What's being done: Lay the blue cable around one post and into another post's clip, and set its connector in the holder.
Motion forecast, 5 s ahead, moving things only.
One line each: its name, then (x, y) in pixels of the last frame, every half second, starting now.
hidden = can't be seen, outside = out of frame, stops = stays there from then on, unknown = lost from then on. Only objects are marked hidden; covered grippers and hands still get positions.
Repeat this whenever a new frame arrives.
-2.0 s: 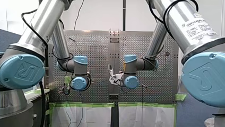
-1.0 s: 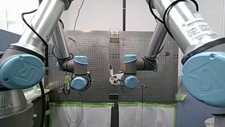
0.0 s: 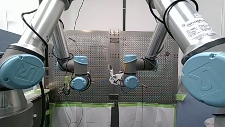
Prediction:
blue cable: (82, 95) (82, 95) (82, 96) (82, 96) (82, 96) (82, 95) (85, 90) (90, 82) (88, 74) (81, 67) (77, 61)
robot's left gripper: (88, 77) (89, 77) (89, 77) (89, 84) (90, 84) (88, 83) (89, 74) (91, 62) (92, 49) (89, 39) (84, 28)
robot's right gripper: (122, 75) (122, 76) (122, 76) (122, 76) (122, 76) (122, 71) (121, 56) (120, 40) (119, 39) (117, 43) (113, 38)

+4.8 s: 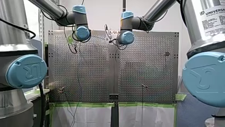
blue cable: (79, 63) (75, 58) (71, 56) (68, 58) (67, 59) (65, 59) (61, 58) (60, 59) (60, 60) stops
robot's left gripper: (86, 34) (81, 25) (78, 28) (74, 32) (71, 32) (68, 30) (62, 27) (62, 31) (63, 34) (63, 37) (63, 38)
robot's right gripper: (115, 40) (110, 33) (105, 27) (101, 27) (97, 29) (96, 27) (93, 27) (92, 26) (92, 27) (91, 31) (94, 31)

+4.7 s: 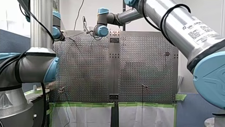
blue cable: (60, 61) (61, 61) (62, 61) (62, 59) (63, 55) (65, 52) (66, 50) (72, 44) (81, 43) (85, 49) (88, 52)
robot's left gripper: (63, 38) (64, 39) (65, 42) (66, 44) (68, 44) (68, 44) (69, 44) stops
robot's right gripper: (92, 31) (96, 31) (102, 35) (111, 43) (122, 42) (132, 42) (137, 47) (148, 53) (159, 62) (165, 78) (167, 93)

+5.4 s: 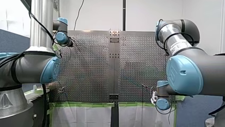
blue cable: (90, 53) (91, 54) (92, 54) (92, 55) (91, 55) (91, 57) (90, 60) (90, 61) stops
robot's right gripper: (168, 101) (170, 102) (167, 102) (167, 97) (166, 92) (161, 92) (156, 92) (156, 92) stops

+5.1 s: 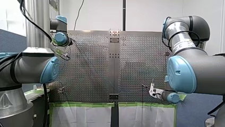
robot's left gripper: (70, 43) (67, 45) (64, 45) (63, 37) (62, 26) (68, 33) (70, 29) (70, 27) (71, 27) (71, 28) (69, 26)
robot's right gripper: (155, 92) (154, 91) (154, 91) (152, 91) (152, 91) (151, 91) (150, 91) stops

